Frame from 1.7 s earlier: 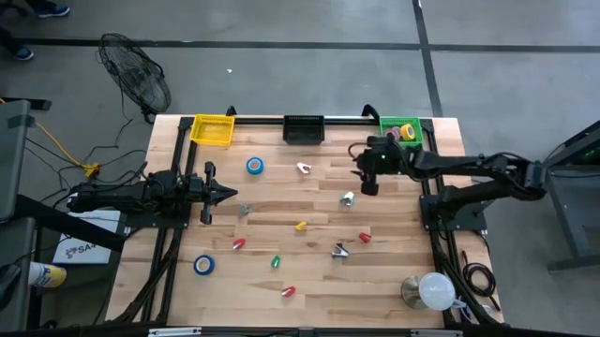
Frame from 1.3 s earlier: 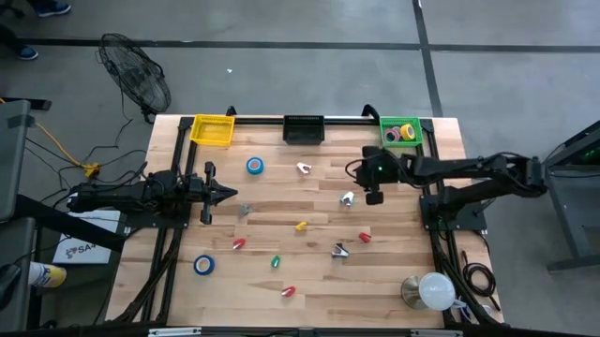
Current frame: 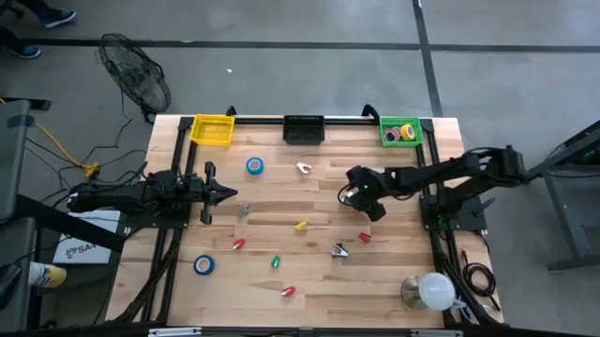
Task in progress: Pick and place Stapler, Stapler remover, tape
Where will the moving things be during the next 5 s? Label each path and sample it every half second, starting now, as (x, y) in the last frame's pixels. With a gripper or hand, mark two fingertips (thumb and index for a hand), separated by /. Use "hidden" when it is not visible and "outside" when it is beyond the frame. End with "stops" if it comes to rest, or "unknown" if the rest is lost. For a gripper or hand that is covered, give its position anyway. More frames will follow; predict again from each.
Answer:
light blue staple remover: (347, 198) (347, 198) (342, 198) hidden hidden hidden hidden hidden (298, 129) stops
robot's right gripper: (353, 205)/(346, 192) (347, 206)/(342, 196) (341, 202)/(340, 198) (323, 169)/(324, 165) (306, 141)/(308, 137) (308, 128)/(311, 125) (312, 132)/(316, 127) (310, 133)/(318, 126) (304, 138)/(312, 128) (297, 158)/(306, 147) (299, 160)/(308, 151)

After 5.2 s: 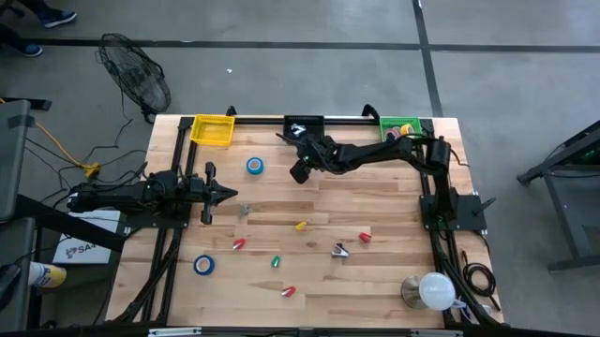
robot's right gripper: (298, 162)/(308, 153) (297, 166)/(310, 154) (299, 174)/(311, 161) (302, 170)/(310, 161) (304, 167)/(306, 164) (306, 140)/(309, 137) (311, 131)/(314, 128) (308, 129)/(311, 126) (307, 130)/(312, 124) (303, 130)/(309, 121) (316, 159)/(321, 148)

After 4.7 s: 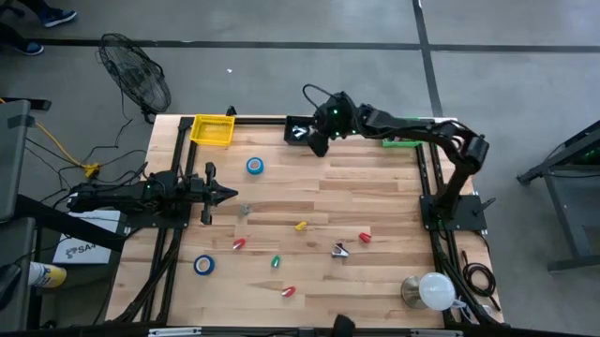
robot's right gripper: (306, 138)/(311, 129) (320, 170)/(323, 158) (330, 192)/(333, 181) (335, 211)/(337, 199) (346, 231)/(348, 218) (351, 245)/(353, 231) (350, 255)/(353, 241) (347, 259)/(350, 246) (339, 259)/(341, 246) (334, 254)/(335, 247) (319, 234)/(319, 229)

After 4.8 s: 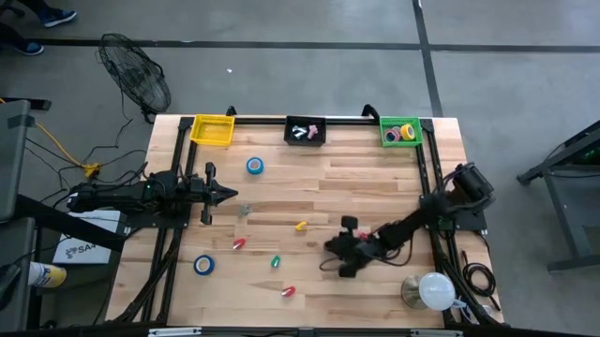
human hand: outside outside outside (322, 335)/(317, 330) (326, 334)/(320, 317) (327, 333)/(321, 316) outside outside outside outside outside
robot's right gripper: (328, 247)/(328, 242) (310, 200)/(310, 195) (302, 152)/(304, 148) (303, 131)/(305, 128) (306, 134)/(309, 131) (304, 138)/(311, 129) (309, 140)/(316, 131) (325, 167)/(331, 156) (343, 197)/(349, 185) (355, 226)/(360, 214) (365, 241)/(369, 229)

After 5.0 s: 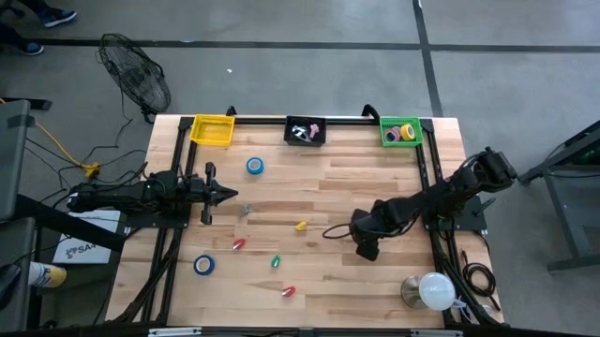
robot's right gripper: (365, 241)/(369, 229) (366, 244)/(372, 232) (368, 242)/(374, 229) (367, 241)/(373, 229) (364, 243)/(370, 230) (366, 243)/(370, 235) (366, 239)/(367, 236) (360, 234)/(360, 231) (353, 220)/(353, 217) (340, 211)/(340, 209) (319, 210)/(319, 207)

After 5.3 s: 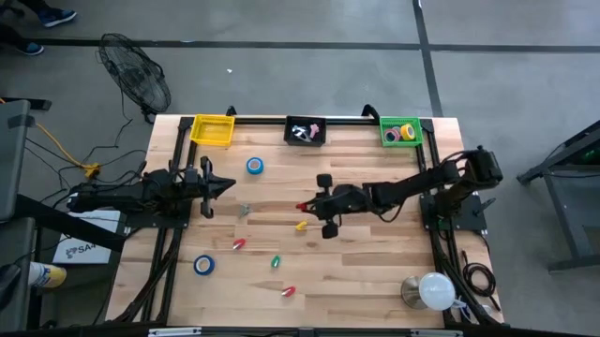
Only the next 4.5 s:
red mini stapler: (302, 207) (293, 198) (282, 198) (275, 192) (268, 185) stops
robot's left gripper: (236, 182)/(236, 182) (232, 169)/(232, 170) (239, 167)/(241, 178) (257, 174)/(258, 185) (261, 178)/(261, 190) (260, 177)/(261, 189) (262, 175)/(263, 188) (273, 175)/(274, 188) (273, 177)/(274, 184) (273, 177)/(273, 182)
robot's right gripper: (302, 209)/(302, 206) (294, 199)/(293, 196) (282, 201)/(282, 197) (266, 194)/(266, 191) (267, 186)/(267, 183) stops

